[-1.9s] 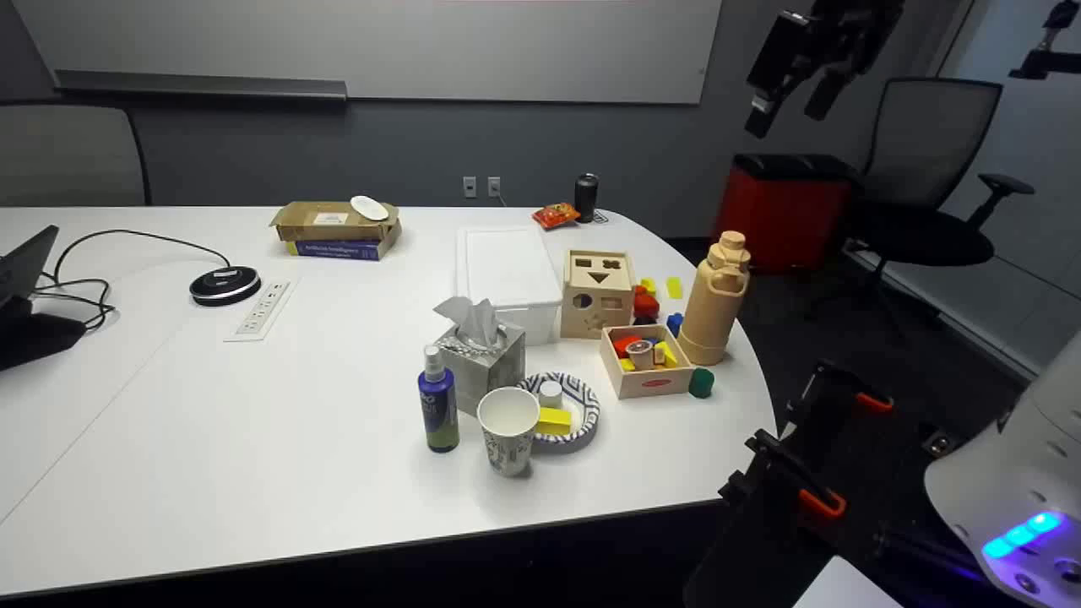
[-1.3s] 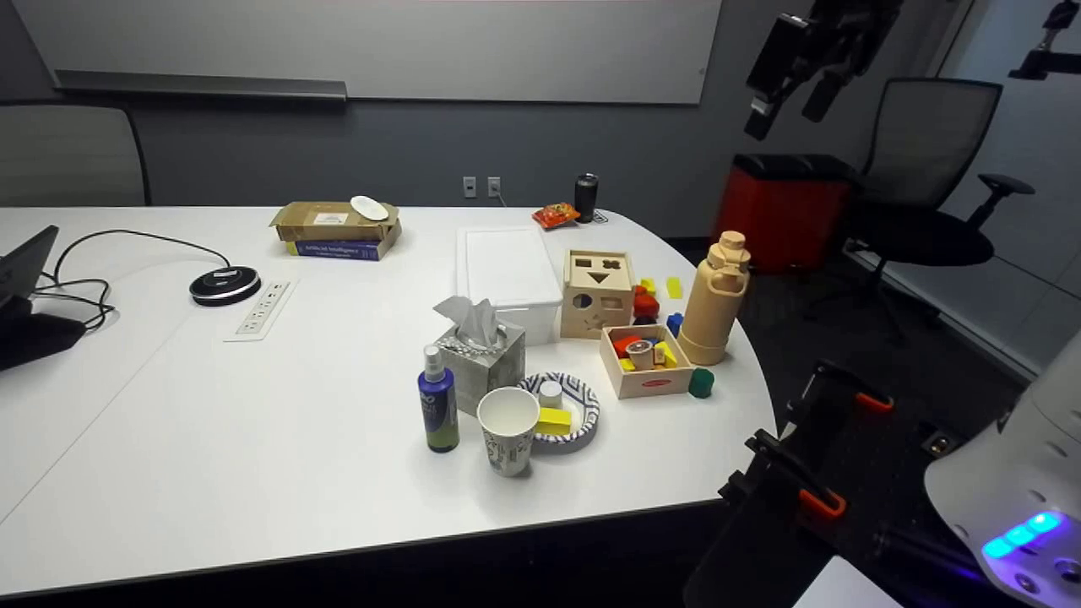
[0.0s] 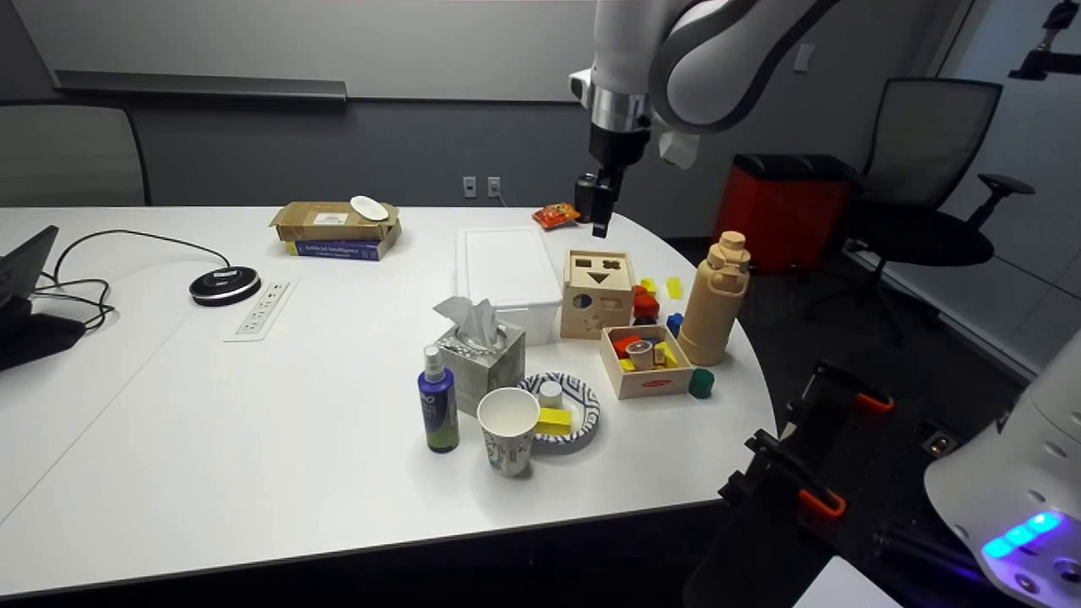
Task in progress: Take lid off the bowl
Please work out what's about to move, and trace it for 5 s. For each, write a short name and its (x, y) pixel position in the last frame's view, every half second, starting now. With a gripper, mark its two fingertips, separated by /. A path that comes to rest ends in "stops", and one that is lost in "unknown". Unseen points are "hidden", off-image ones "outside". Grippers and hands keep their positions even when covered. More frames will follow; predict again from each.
gripper: (609, 199)/(598, 234) (572, 242)/(565, 278) (541, 269)/(535, 308) (524, 279)/(520, 320) (507, 265)/(505, 309) (514, 262)/(510, 307) (541, 272)/(533, 315) (549, 271)/(536, 313) (555, 279)/(543, 320) (543, 278)/(533, 319) (535, 273)/(526, 315)

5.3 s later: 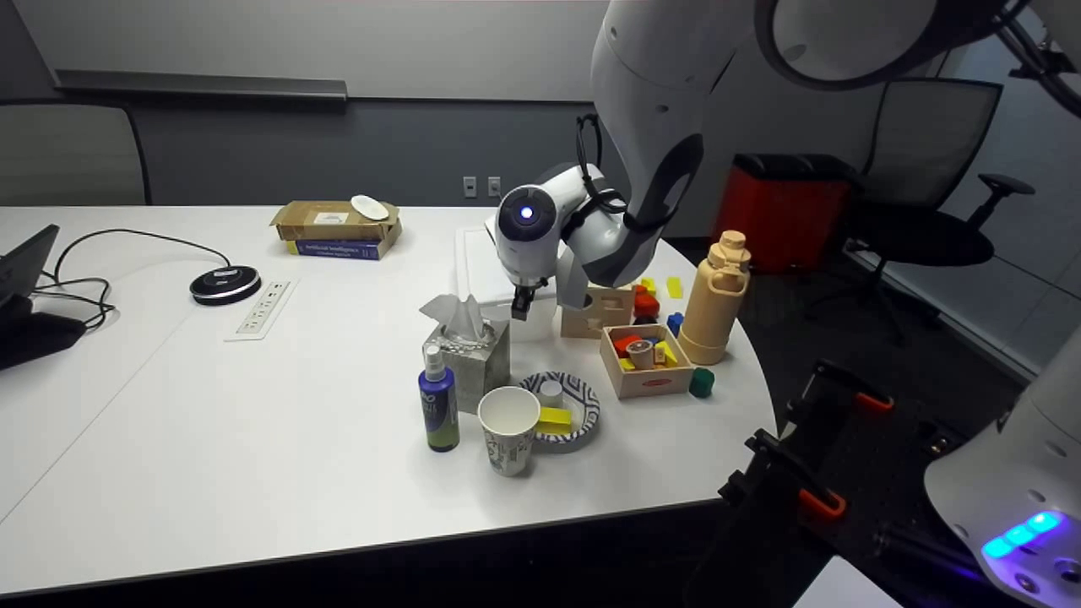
white lidded plastic container: (507, 280) (504, 276) (503, 272) (503, 270) (503, 270) (503, 268) (503, 265) (503, 264) (503, 260) (501, 255) (500, 252)
gripper: (533, 268)/(523, 309) (529, 259)/(519, 300) (527, 251)/(516, 291) (527, 243)/(515, 283) (539, 248)/(524, 286) (544, 251)/(525, 286) (557, 248)/(536, 279) (558, 245)/(536, 275) (559, 249)/(536, 278) (563, 241)/(540, 269) (561, 236)/(538, 264)

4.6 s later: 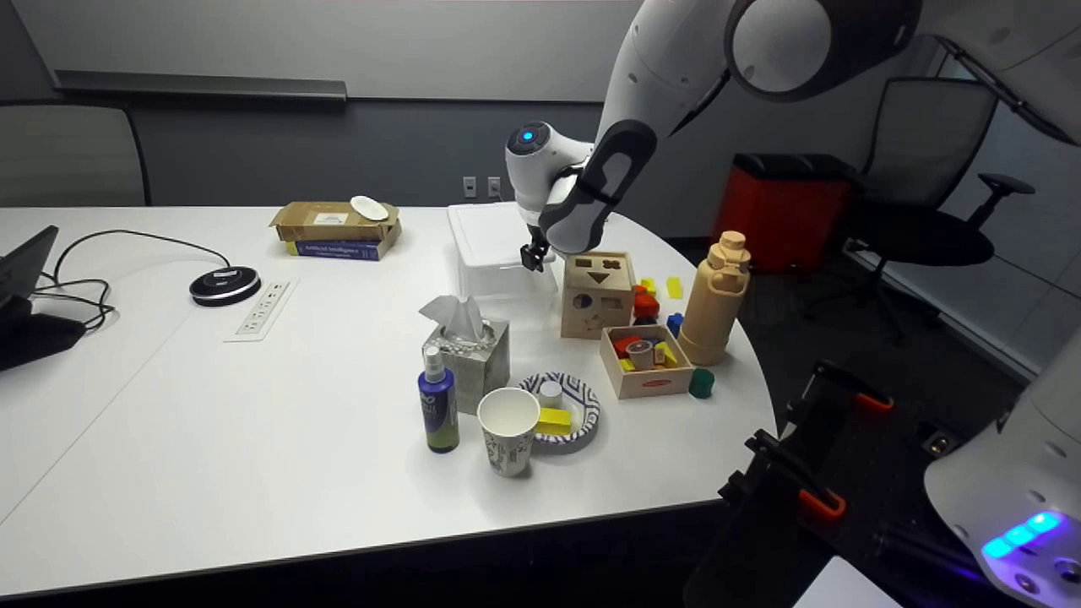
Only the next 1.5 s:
gripper: (563, 239)/(540, 267) (561, 235)/(538, 263) (557, 244)/(532, 269) (554, 213)/(525, 232)

